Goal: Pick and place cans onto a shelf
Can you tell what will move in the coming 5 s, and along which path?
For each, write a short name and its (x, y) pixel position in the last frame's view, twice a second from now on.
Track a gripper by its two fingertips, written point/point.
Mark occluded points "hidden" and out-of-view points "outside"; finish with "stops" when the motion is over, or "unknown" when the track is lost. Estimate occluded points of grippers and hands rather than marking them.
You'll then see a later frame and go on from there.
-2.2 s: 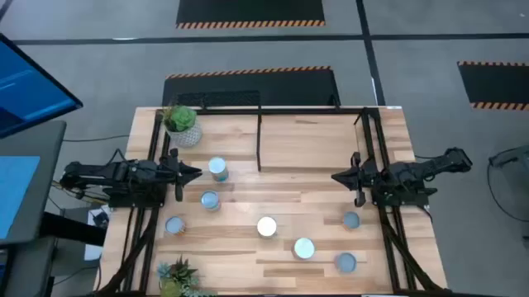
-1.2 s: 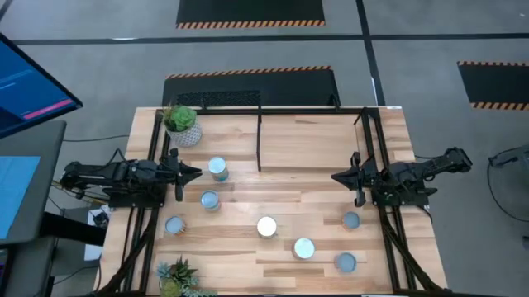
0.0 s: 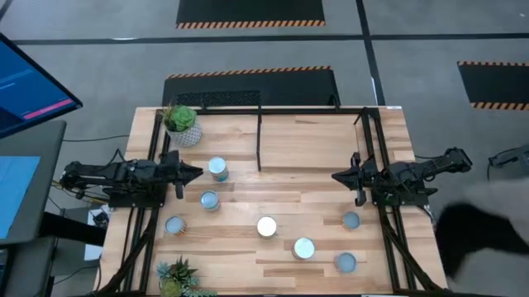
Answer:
robot's left gripper: (202, 170)/(203, 172) (198, 157)/(199, 157) (197, 157)/(198, 157) (188, 140)/(188, 141) (195, 147)/(195, 149) (201, 154)/(202, 156) (200, 151)/(201, 153) (199, 154)/(201, 156) stops
robot's right gripper: (332, 176)/(331, 175) (331, 176)/(331, 175) (332, 166)/(332, 166) (352, 153)/(351, 152) (328, 151)/(328, 149) (311, 145)/(312, 143) (303, 184)/(303, 182) (270, 201)/(270, 200) (264, 214)/(265, 211) (261, 221)/(262, 210) (263, 224)/(265, 212)

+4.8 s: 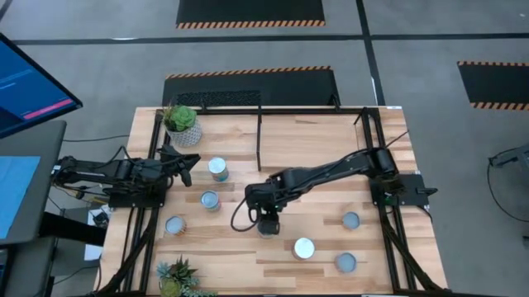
green-labelled can: (266, 227) (266, 227) (267, 223) (271, 197) (278, 147) (279, 124) (280, 129) (275, 129) (272, 131) stops
robot's right gripper: (263, 224)/(265, 211) (265, 225)/(265, 213) (267, 214)/(267, 213) (277, 184)/(277, 183) (284, 129)/(284, 128) (282, 112)/(282, 112) (280, 121)/(280, 121) (276, 121)/(277, 120) (274, 122)/(276, 120) (286, 134)/(287, 133) (301, 162)/(302, 161)

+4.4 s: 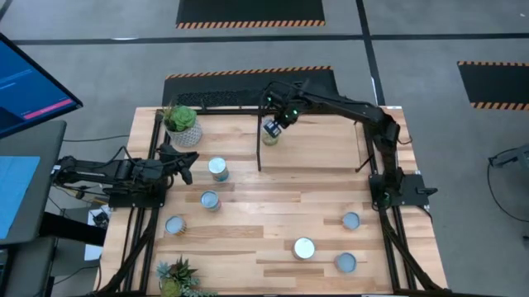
tall pale-labelled can: (218, 169) (218, 169) (218, 169) (229, 174) (255, 186) (265, 191) (265, 191) (265, 191) (292, 189) (307, 188) (308, 188)
short red-labelled can: (210, 201) (210, 201) (210, 201) (210, 201) (210, 201) (210, 201) (228, 201) (246, 201) (254, 204) stops
robot's left gripper: (197, 153)/(198, 155) (202, 159)/(203, 161) (191, 152)/(194, 154) (222, 164)/(223, 165) (206, 176)/(206, 176) (179, 191)/(179, 191) (213, 201)/(213, 201) (231, 198)/(231, 198) (267, 186)/(267, 186) (248, 189)/(248, 189) (225, 169)/(225, 169)
robot's right gripper: (281, 125)/(282, 124) (299, 164)/(300, 162) (312, 134)/(313, 133) (310, 141)/(311, 141) (310, 146)/(311, 145) (311, 138)/(311, 137) (310, 143)/(311, 142) (310, 146)/(311, 145) (317, 144)/(318, 142) (331, 144)/(331, 142) (340, 141)/(341, 140)

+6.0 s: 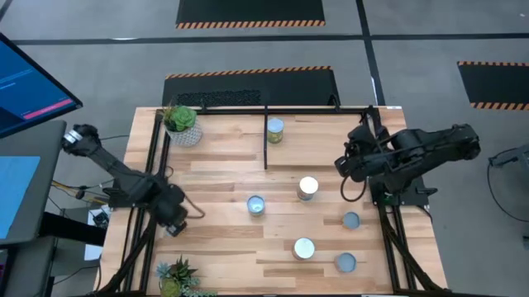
short orange-labelled can: (175, 226) (182, 222) (190, 217) (197, 212) (205, 206) (215, 202) (225, 197) (231, 195) stops
robot's left gripper: (167, 223)/(167, 223) (159, 235)/(159, 235) (173, 228)/(173, 228) (179, 219)/(179, 219) (201, 207)/(201, 207) (220, 215)/(220, 215) (207, 178)/(207, 178) (207, 168)/(207, 168) (207, 164)/(207, 164) stops
robot's right gripper: (345, 143)/(346, 142) (345, 140)/(346, 139) (343, 143)/(344, 143) (343, 145)/(344, 144) (343, 146)/(344, 145) (342, 151)/(343, 150) (343, 142)/(343, 141) (367, 128)/(367, 128) (385, 123)/(385, 123) (387, 132)/(387, 131) (378, 129)/(378, 129)

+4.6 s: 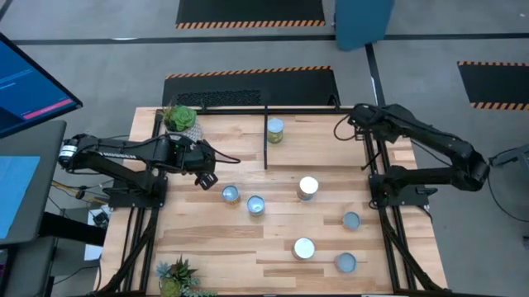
robot's right gripper: (383, 130)/(384, 130) (375, 128)/(376, 128) (370, 126)/(370, 126) (376, 119)/(377, 119) (370, 150)/(370, 150) (370, 160)/(370, 160) (371, 154)/(371, 154) (373, 150)/(373, 150) (362, 165)/(362, 165) (309, 174)/(309, 174) (306, 176)/(307, 172)

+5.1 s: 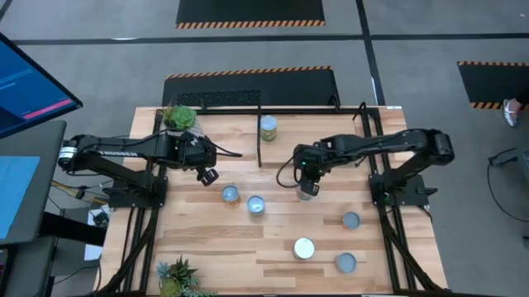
tall pale-labelled can: (308, 188) (307, 189) (301, 190) (299, 176) (299, 153) (289, 142) (283, 145) (282, 144) (282, 144) (282, 146) (283, 148)
robot's left gripper: (209, 159)/(209, 159) (209, 159)/(209, 159) (209, 159)/(209, 159) (209, 159)/(209, 159) (205, 156)/(205, 156) (191, 144)/(191, 144) stops
robot's right gripper: (303, 177)/(305, 173) (306, 182)/(307, 174) (303, 178)/(303, 177) (303, 166)/(303, 166) (306, 145)/(306, 145) (296, 134)/(296, 134) (291, 137)/(291, 137) (289, 137)/(289, 136) stops

